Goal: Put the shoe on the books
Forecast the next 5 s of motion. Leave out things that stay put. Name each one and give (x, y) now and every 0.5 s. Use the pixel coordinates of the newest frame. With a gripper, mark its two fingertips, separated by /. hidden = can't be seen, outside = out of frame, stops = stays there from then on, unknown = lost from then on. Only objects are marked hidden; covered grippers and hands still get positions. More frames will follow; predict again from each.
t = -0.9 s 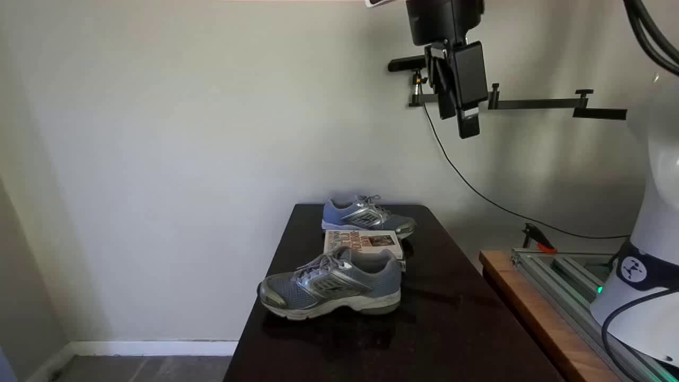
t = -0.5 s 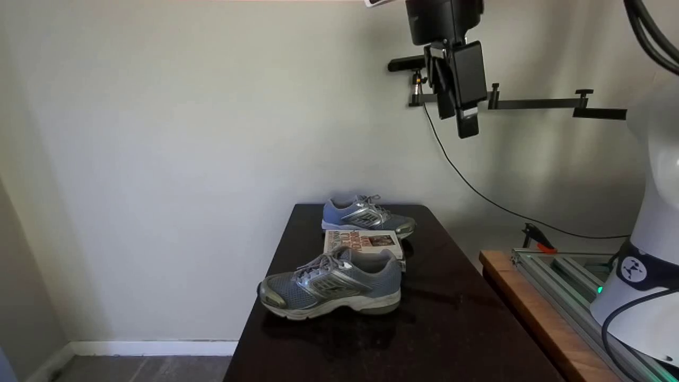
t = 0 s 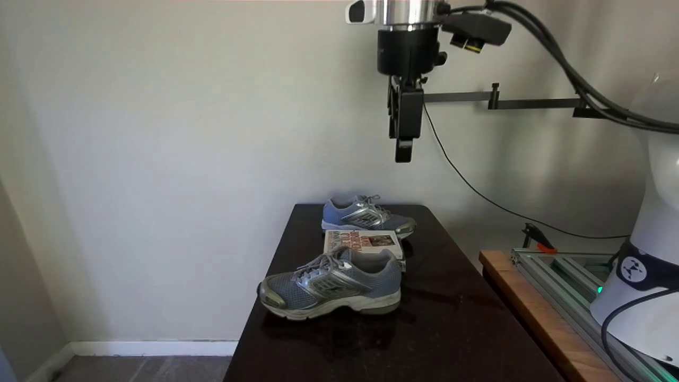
blue and silver running shoe: (332, 285) (332, 285) (332, 285) (332, 285) (332, 285) (332, 285) (332, 285) (332, 285) (330, 272) (322, 259) (330, 228)
gripper: (395, 137)/(401, 159) (395, 167)/(398, 189) (415, 192)/(409, 214) (416, 195)/(410, 218) (405, 211)/(384, 230) (405, 231)/(378, 249) (406, 247)/(377, 264) (396, 261)/(380, 270) (386, 268)/(383, 269) (377, 260)/(374, 261) (381, 229)/(378, 231)

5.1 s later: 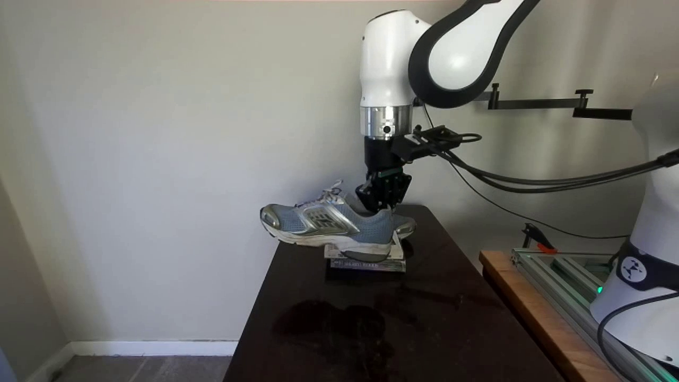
blue and silver running shoe: (331, 224) (354, 210) (367, 208) (371, 209) (372, 213) (370, 215) (372, 223) (375, 228) stops
gripper: (385, 225)/(382, 226) (407, 202)/(405, 204) (420, 204)/(418, 206) (417, 205)/(415, 206) (418, 208)/(417, 210) (416, 210)/(414, 211) (412, 203)/(405, 210) (410, 186)/(394, 199) (415, 169)/(397, 183) (415, 155)/(406, 169) (415, 145)/(412, 157)

